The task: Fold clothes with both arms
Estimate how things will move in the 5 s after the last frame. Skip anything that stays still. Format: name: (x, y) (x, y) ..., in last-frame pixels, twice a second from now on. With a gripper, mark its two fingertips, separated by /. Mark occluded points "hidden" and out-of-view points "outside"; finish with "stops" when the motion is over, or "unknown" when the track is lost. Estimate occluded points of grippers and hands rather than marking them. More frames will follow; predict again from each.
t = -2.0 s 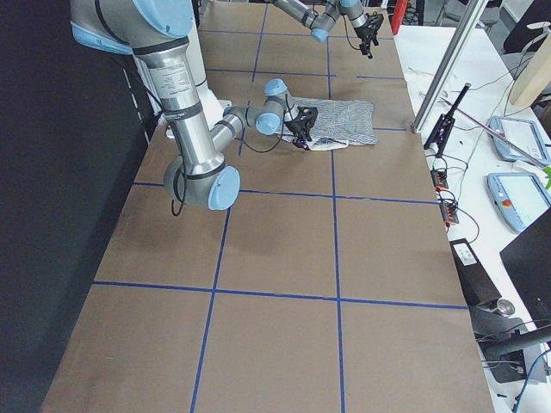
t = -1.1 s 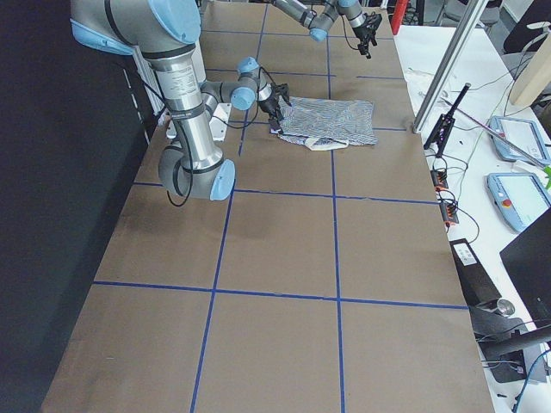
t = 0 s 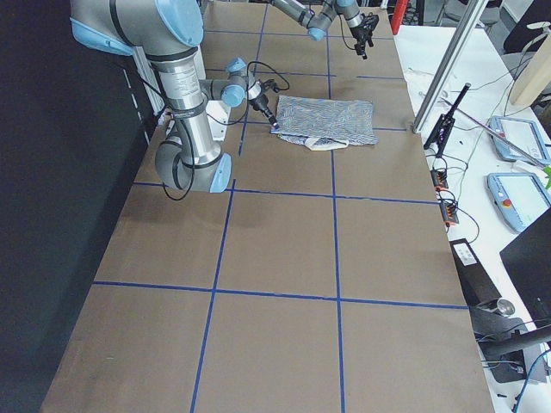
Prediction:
robot's right gripper: (275, 125)/(278, 129) (276, 122)/(279, 125) (276, 123)/(279, 126) (275, 125)/(279, 127) (275, 126)/(278, 128) (277, 127)/(277, 127) (277, 134)/(277, 134) (269, 141)/(269, 141) (268, 131)/(270, 138) (282, 125)/(285, 136) (287, 128)/(289, 139)

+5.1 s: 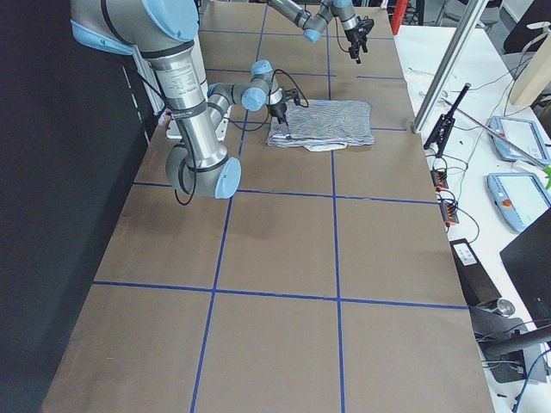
robot's right gripper: (287, 128)/(290, 139) (286, 133)/(289, 143) (286, 138)/(289, 148) (291, 150)/(295, 158) (296, 143)/(300, 152) (303, 127)/(305, 137) (303, 133)/(305, 142) (304, 140)/(307, 149) (310, 152)/(314, 161) (311, 153)/(315, 162) (311, 134)/(314, 147)

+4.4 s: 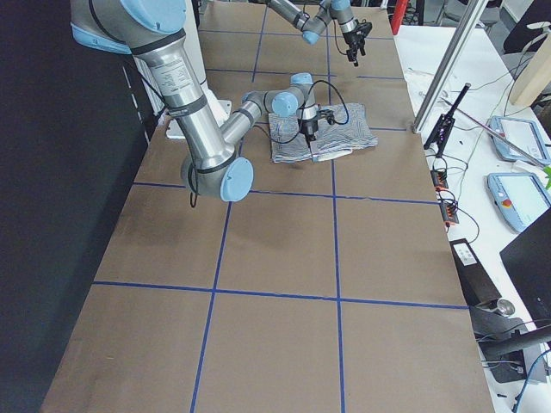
robot's left gripper: (363, 58)/(356, 68) (362, 58)/(356, 68) (343, 63)/(338, 70) (294, 85)/(294, 88) (269, 105)/(272, 106) (265, 111)/(268, 112) (268, 111)/(271, 112) (271, 110)/(274, 111) stops
robot's right gripper: (311, 153)/(315, 162) (312, 139)/(315, 151) (306, 124)/(307, 142) (306, 127)/(302, 147) (307, 127)/(303, 147) (307, 128)/(303, 148) (308, 128)/(304, 148) (308, 128)/(304, 148) (308, 128)/(304, 148) (308, 128)/(304, 148) (303, 125)/(297, 142)

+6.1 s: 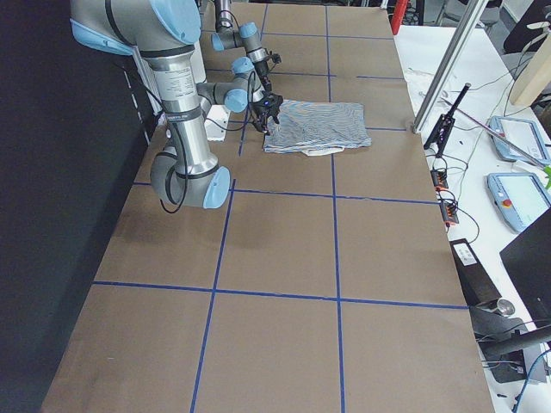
robot's left gripper: (271, 102)/(271, 102) (271, 102)/(271, 102) (271, 103)/(271, 103) (270, 103)/(270, 103) (270, 103)/(270, 103) (270, 103)/(270, 103) (270, 103)/(270, 103) (270, 103)/(270, 103) (270, 103)/(270, 103) (267, 98)/(267, 98) (259, 76)/(259, 76)
robot's right gripper: (278, 125)/(269, 135) (280, 126)/(272, 135) (280, 130)/(273, 139) (280, 132)/(273, 140) (279, 135)/(272, 143) (279, 136)/(272, 144) (279, 136)/(272, 144) (279, 137)/(273, 144) (277, 140)/(276, 141) (277, 129)/(276, 130) (265, 112)/(264, 113)

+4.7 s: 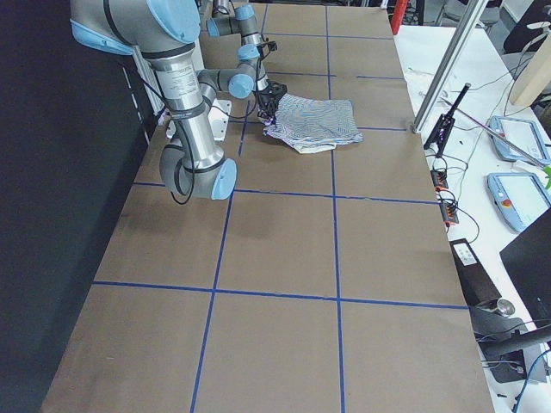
striped shirt: (312, 122) (305, 121) (298, 120) (305, 120) (309, 122) (310, 123) (310, 123) (310, 123) (311, 123) (314, 123) (317, 122)
robot's left gripper: (264, 91)/(264, 91) (256, 73)/(256, 73) (280, 74)/(280, 74) (309, 78)/(309, 78) (321, 89)/(321, 89) (322, 91)/(323, 92) (328, 77)/(326, 84) (331, 71)/(328, 80) stops
robot's right gripper: (275, 123)/(274, 123) (261, 111)/(260, 111) (276, 111)/(275, 111) (305, 113)/(304, 114) (323, 123)/(322, 123) (326, 125)/(324, 128) (326, 113)/(320, 124) (309, 114)/(306, 126) (306, 120)/(305, 131) (326, 129)/(325, 139) (357, 132)/(357, 143)

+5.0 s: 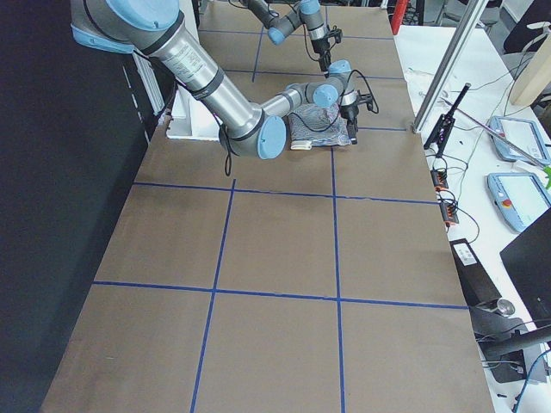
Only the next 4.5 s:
robot's left gripper: (330, 72)/(328, 80) (327, 81)/(325, 89) (318, 98)/(317, 108) (326, 99)/(325, 110) (346, 84)/(346, 96) (350, 73)/(348, 84) (332, 49)/(326, 59) (328, 22)/(320, 32) outside/(315, 4) outside
robot's right gripper: (356, 133)/(355, 144) (360, 126)/(359, 139) (356, 128)/(356, 142) (356, 129)/(355, 143) (355, 130)/(355, 144) (353, 133)/(353, 148) (343, 152)/(347, 168) (336, 193)/(345, 213) (310, 248)/(315, 273) (272, 280)/(269, 310)

